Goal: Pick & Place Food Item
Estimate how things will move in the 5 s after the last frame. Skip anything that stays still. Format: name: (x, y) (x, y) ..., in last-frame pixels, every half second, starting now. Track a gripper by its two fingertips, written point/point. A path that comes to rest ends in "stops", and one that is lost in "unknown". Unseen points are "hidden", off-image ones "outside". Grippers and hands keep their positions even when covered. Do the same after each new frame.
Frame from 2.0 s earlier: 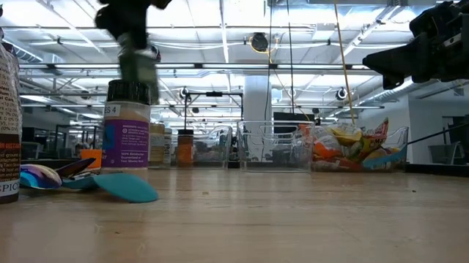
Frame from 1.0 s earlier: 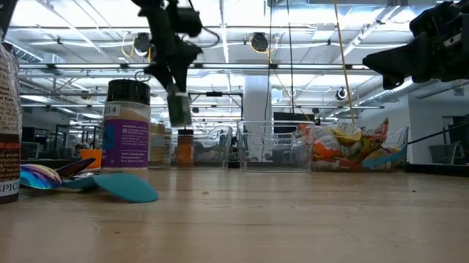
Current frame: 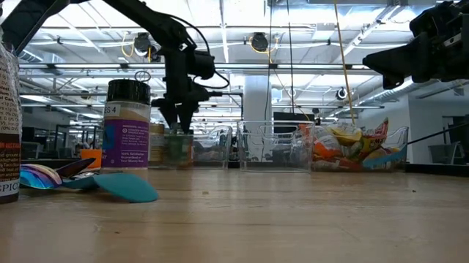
robot's left gripper: (175, 133)/(185, 133) (174, 137)/(184, 138) (171, 137)/(185, 137) (173, 96)/(186, 92) (182, 35)/(192, 23) (173, 13)/outside (180, 26)/(184, 5) (189, 13)/outside outside (168, 25)/outside (140, 64)/(143, 27)

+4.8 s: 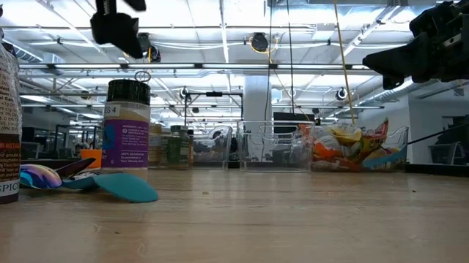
purple-label spice bottle: (126, 131) (126, 131) (126, 131) (126, 131) (127, 131) (169, 98) (198, 87) (201, 119) (200, 147) stops
robot's left gripper: (143, 58)/(143, 14) (142, 66)/(143, 34) (140, 101)/(133, 84) (139, 105)/(132, 90) (139, 103)/(136, 94) (172, 64)/(177, 50) (195, 61)/(203, 53) (194, 112)/(204, 109) (196, 133)/(206, 133) (195, 133)/(214, 132) (197, 108)/(213, 105)

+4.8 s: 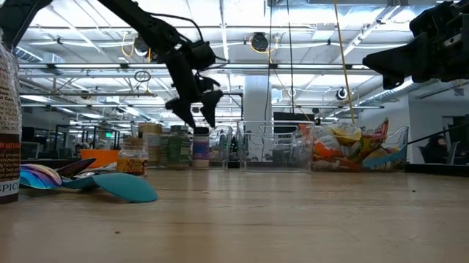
orange taco seasoning packet: (3, 121) (3, 121) (3, 121) (3, 121) (3, 121) (3, 121) (3, 121) (4, 120) (9, 117) (75, 82) (200, 36)
robot's left gripper: (196, 126)/(214, 125) (199, 73)/(214, 62) (213, 28)/(220, 2) outside (152, 13)/outside (89, 61)/(48, 13) (70, 16)/outside (62, 61)/outside (34, 59)/outside (83, 13)/(83, 12) (200, 8)/(200, 7)

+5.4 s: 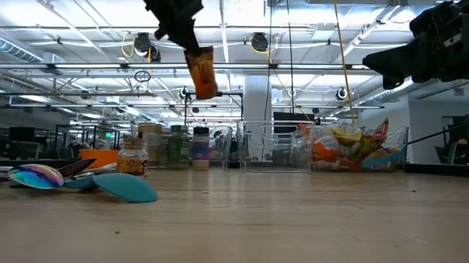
orange taco seasoning packet: (202, 73) (201, 102) (196, 128) (191, 143) (185, 143) stops
robot's left gripper: (200, 54)/(200, 54) (196, 88)/(196, 88) (195, 108)/(195, 108) (186, 125)/(186, 125) (184, 125)/(185, 125) (183, 123)/(183, 123) (186, 124)/(187, 124) (185, 124)/(192, 123) (192, 93)/(200, 86) (146, 92)/(149, 82) (132, 131)/(142, 126)

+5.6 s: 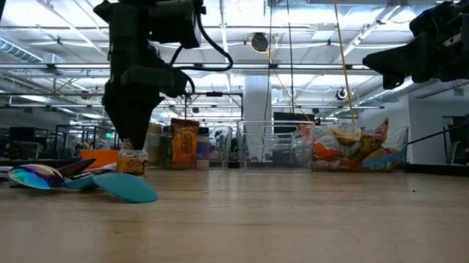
small corked glass jar: (133, 159) (173, 99) (206, 55) (207, 81) (212, 128) (211, 147) (209, 156) stops
robot's left gripper: (128, 148)/(134, 149) (148, 120)/(153, 117) (205, 44)/(213, 38) (200, 79)/(209, 76) (208, 123)/(217, 121) (206, 144)/(215, 144) (203, 145)/(217, 145) (207, 137)/(219, 137) (207, 67)/(218, 61) outside (187, 2)/outside

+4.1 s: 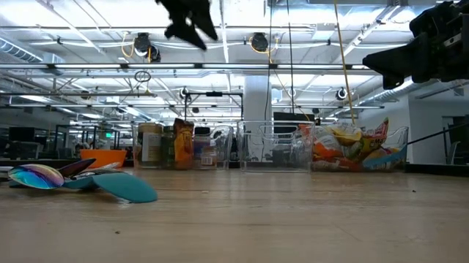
white-handled metal spoon: (64, 172) (64, 172) (64, 172) (64, 172) (64, 172) (64, 172) (64, 172) (65, 172) (66, 172) (73, 158) (144, 99)
robot's left gripper: (207, 50)/(217, 41) outside (186, 1)/outside outside (154, 9)/outside (111, 63)/(105, 45) (81, 133)/(89, 130) (49, 169)/(52, 176) (54, 178)/(54, 180) (71, 173)/(71, 173) (163, 92)/(163, 92)

